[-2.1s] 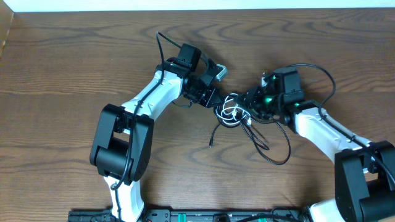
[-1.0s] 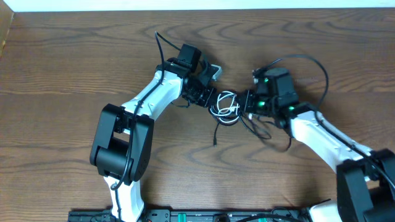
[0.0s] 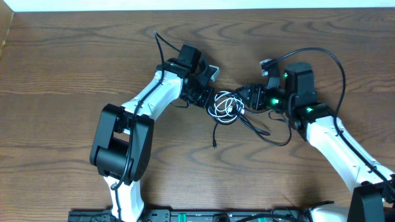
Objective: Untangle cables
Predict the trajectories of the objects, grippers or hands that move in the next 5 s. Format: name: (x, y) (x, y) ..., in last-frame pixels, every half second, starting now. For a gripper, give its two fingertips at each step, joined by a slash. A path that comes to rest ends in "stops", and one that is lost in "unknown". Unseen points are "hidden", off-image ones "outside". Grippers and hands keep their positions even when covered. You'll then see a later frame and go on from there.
white cable: (226, 107) (226, 107) (226, 107) (225, 107) (225, 107) (225, 107) (225, 107) (224, 107) (224, 107) (215, 105) (216, 105)
black cable: (244, 118) (244, 118) (244, 118) (244, 118) (244, 118) (244, 118) (243, 118) (242, 118) (241, 118) (234, 117) (233, 117)
robot's left gripper: (211, 102)/(214, 103) (211, 101)/(214, 103) (211, 101)/(214, 103) (211, 101)/(214, 103) (211, 101)/(214, 103) (211, 101)/(214, 103) (211, 101)/(214, 102) (211, 101)/(214, 102) (211, 101)/(214, 102) (201, 99)/(204, 100) (199, 98)/(202, 99)
robot's right gripper: (235, 92)/(242, 92) (223, 105)/(231, 106) (224, 97)/(230, 100) (222, 93)/(231, 96) (221, 97)/(228, 100) (224, 106)/(230, 109) (222, 106)/(228, 108) (222, 105)/(228, 106) (224, 105)/(224, 105) (222, 92)/(222, 92) (225, 78)/(225, 78)

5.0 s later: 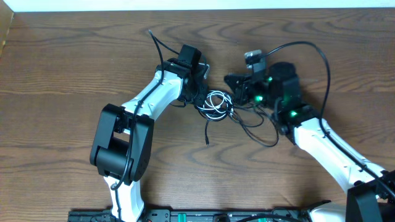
white cable: (216, 105) (215, 106) (215, 106) (215, 106) (214, 107) (214, 107) (211, 103) (205, 86) (206, 90) (203, 87) (214, 90)
black cable: (233, 117) (233, 115) (233, 116) (231, 119) (231, 119) (231, 119) (227, 116) (216, 104) (220, 104) (215, 104) (220, 109)
robot's left gripper: (199, 98)/(202, 99) (194, 92)/(207, 95) (203, 85)/(217, 88) (201, 92)/(213, 95) (200, 99)/(211, 102) (206, 95)/(215, 97) (212, 101)/(213, 101) (215, 78)/(216, 78) (214, 78)/(215, 78) (208, 75)/(209, 75) (222, 85)/(222, 86)
robot's right gripper: (225, 78)/(225, 78) (238, 80)/(238, 80) (241, 93)/(243, 93) (230, 108)/(232, 109) (229, 108)/(232, 109) (229, 108)/(232, 109) (229, 108)/(232, 109) (225, 103)/(232, 104) (227, 86)/(235, 86) (225, 86)/(232, 85) (231, 88)/(245, 84)

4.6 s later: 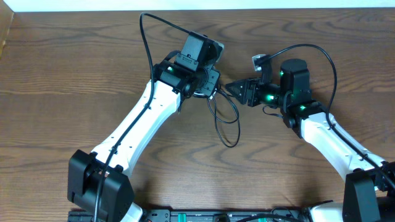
white cable: (202, 86) (218, 91) (227, 91) (230, 86) (234, 81) (237, 76) (260, 79) (279, 78) (278, 79) (278, 81) (278, 84)
black cable: (214, 104) (222, 111) (227, 114) (233, 111) (237, 105) (241, 103) (259, 104) (270, 101) stops
robot's left gripper: (208, 75)/(209, 75) (224, 87)/(225, 87) (232, 82)/(232, 83) (235, 83)/(235, 84) (238, 75)/(238, 76) (225, 60)/(225, 61) (210, 54)/(211, 54) (188, 49)/(188, 49) (180, 61)/(181, 61) (185, 66)/(186, 66) (190, 70)/(192, 70)
robot's right gripper: (226, 86)/(234, 85) (233, 89)/(248, 84) (232, 90)/(247, 86) (236, 90)/(245, 88) (239, 86)/(251, 85) (248, 84)/(261, 84) (267, 81)/(280, 83) (289, 83)/(304, 87) (283, 90)/(296, 94) (301, 82)/(319, 87) (287, 72)/(304, 76)

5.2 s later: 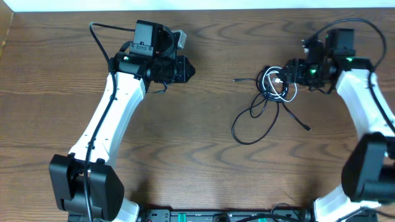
white cable: (278, 84) (268, 88) (234, 92) stops
black cable: (269, 102) (256, 107) (230, 115) (230, 115) (230, 115) (230, 115) (230, 115) (230, 115) (231, 116) stops
robot's left gripper: (188, 70)/(194, 70) (186, 75)/(195, 75) (186, 86)/(198, 85) (191, 90)/(202, 89) (206, 91)/(215, 91) (208, 94)/(214, 93) (212, 89)/(218, 88) (212, 91)/(218, 90) (212, 91)/(218, 91) (210, 96)/(216, 95) (209, 96)/(215, 95)
robot's right gripper: (279, 72)/(295, 75) (251, 92)/(253, 93) (221, 97)/(228, 97) (226, 92)/(233, 92) (224, 93)/(229, 93) (220, 95)/(225, 95) (222, 95)/(223, 95) (223, 94)/(223, 94) (221, 86)/(221, 86) (230, 72)/(230, 72) (252, 48)/(252, 48)

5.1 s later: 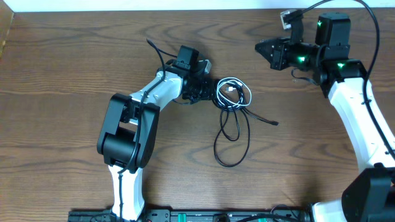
white cable: (233, 92) (232, 92) (231, 92) (232, 94) (233, 96) (235, 98) (236, 100) (241, 102) (248, 105) (251, 107) (253, 105)
black cable: (233, 117) (233, 117) (233, 117) (232, 118) (232, 119) (233, 120) (234, 121) (237, 122) (241, 123) stops
robot's left gripper: (208, 95)/(216, 95) (208, 95)/(216, 95) (208, 95)/(216, 95) (208, 95)/(216, 95) (208, 95)/(216, 95) (208, 95)/(216, 95) (208, 95)/(216, 95) (208, 95)/(216, 95) (206, 95)/(216, 95) (204, 92)/(216, 92) (243, 100)/(256, 106)
robot's right gripper: (255, 47)/(255, 47) (246, 72)/(253, 71) (236, 95)/(240, 96) (232, 106)/(237, 109) (231, 101)/(231, 101) (231, 100)/(234, 103) (235, 108)/(237, 111) (240, 107)/(245, 111) (244, 105)/(250, 107) (265, 82)/(275, 85) (291, 78)/(303, 84)

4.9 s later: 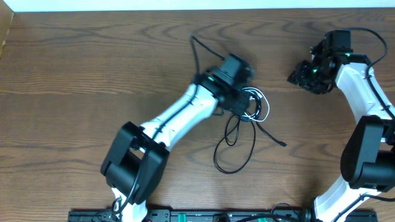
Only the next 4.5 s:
white cable: (253, 105) (253, 105) (256, 105) (246, 99) (212, 54) (223, 56) (226, 57) (221, 55) (216, 54) (221, 56)
black cable: (241, 123) (241, 123) (241, 123) (228, 117) (198, 88) (204, 91) (206, 88) (202, 88) (198, 87) (202, 87)
robot's left gripper: (237, 100)/(249, 105) (256, 103)/(264, 107) (255, 107)/(263, 111) (247, 103)/(249, 104) (215, 62)/(217, 62) (226, 66)/(227, 66) (229, 68)/(230, 68) (227, 65)/(227, 66) (221, 63)/(222, 64) (226, 66)/(227, 67)
robot's right gripper: (289, 78)/(301, 84) (291, 79)/(304, 86) (291, 80)/(303, 86) (289, 80)/(304, 89) (265, 71)/(272, 74) (245, 65)/(245, 63) (241, 56)/(241, 58) (237, 57)/(237, 59) (223, 59)/(224, 60) (221, 67)/(223, 68)

